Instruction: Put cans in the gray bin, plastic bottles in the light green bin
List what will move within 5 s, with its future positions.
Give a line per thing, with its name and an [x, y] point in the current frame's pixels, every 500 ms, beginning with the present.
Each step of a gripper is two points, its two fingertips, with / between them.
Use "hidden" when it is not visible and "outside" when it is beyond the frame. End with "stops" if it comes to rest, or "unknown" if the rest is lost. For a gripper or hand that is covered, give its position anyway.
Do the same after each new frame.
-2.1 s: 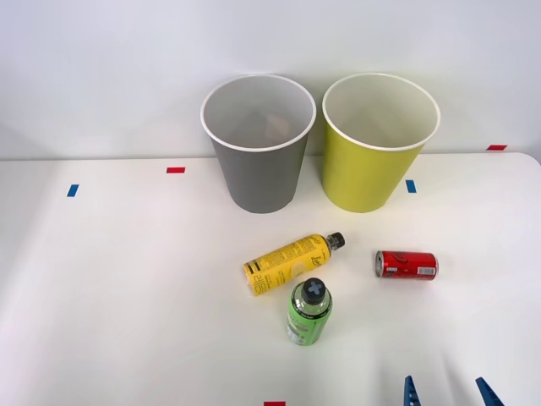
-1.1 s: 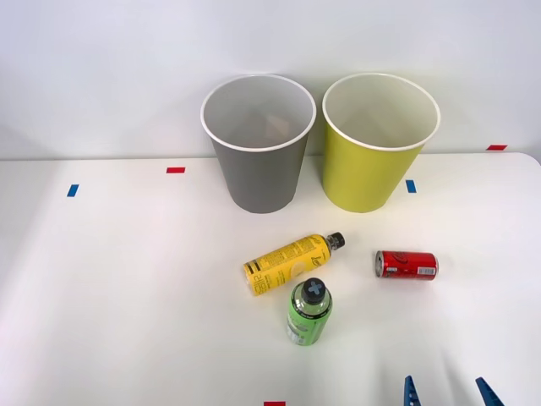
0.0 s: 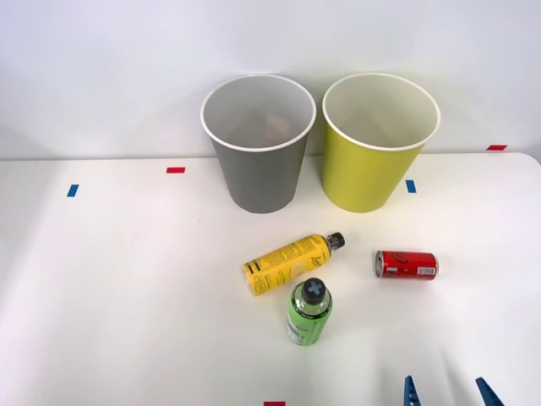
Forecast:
gripper: [409, 377]/[479, 379] [406, 378]/[475, 381] [410, 351]/[479, 356] [423, 321]/[487, 337] [435, 302]/[484, 346] [437, 276]/[463, 338] [433, 227]/[435, 293] [426, 225]/[425, 289] [418, 231]/[419, 292] [411, 237]/[412, 295] [410, 239]/[412, 296]

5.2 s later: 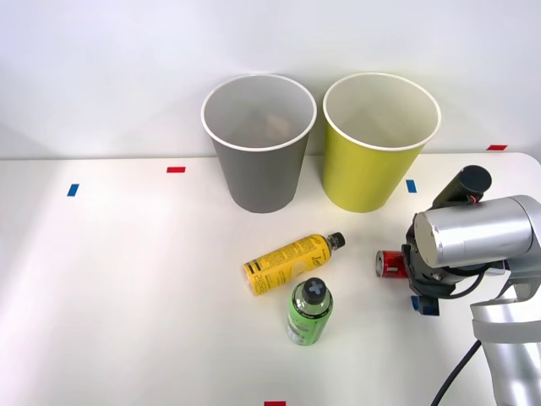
red soda can: [407, 265] [407, 268] [404, 263] [418, 255] [425, 231] [412, 192] [377, 139] [335, 93] [300, 77] [286, 106] [272, 136]
gripper: [409, 240]/[412, 297] [409, 254]/[411, 284] [408, 250]/[410, 276] [415, 241]/[430, 265] [410, 215]/[441, 227] [392, 173]/[434, 177] [358, 119]/[403, 121] [317, 73]/[361, 75] [279, 52]/[323, 52] [255, 55]/[309, 49] [231, 58]/[296, 46]

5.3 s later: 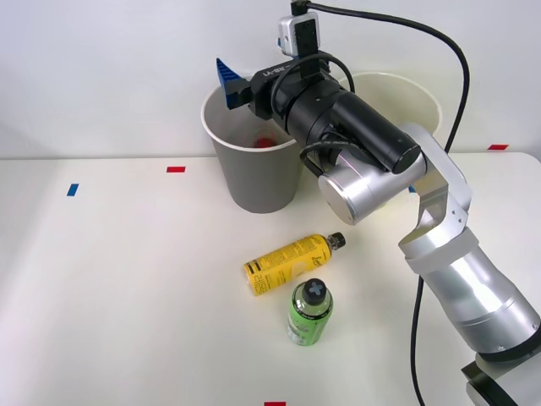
gripper: [218, 59]/[289, 44] [266, 87]/[331, 69] [325, 130]/[388, 114] [392, 192]/[459, 182] [428, 228]/[495, 230] [464, 265]/[531, 278] [476, 276]/[539, 291] [466, 301]/[533, 313] [444, 340]/[519, 346] [423, 379]/[505, 380] [413, 396]/[498, 396]

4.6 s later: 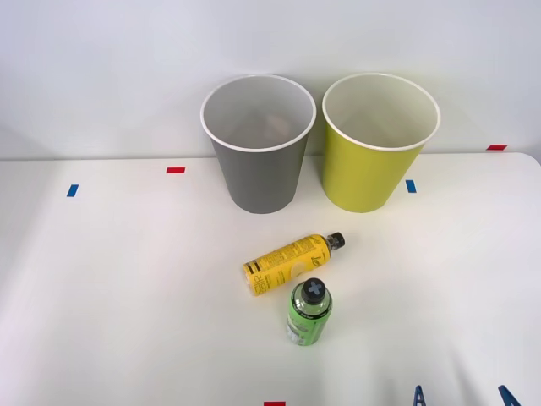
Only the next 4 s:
gripper: [418, 387]/[502, 387] [413, 397]/[497, 396] stops

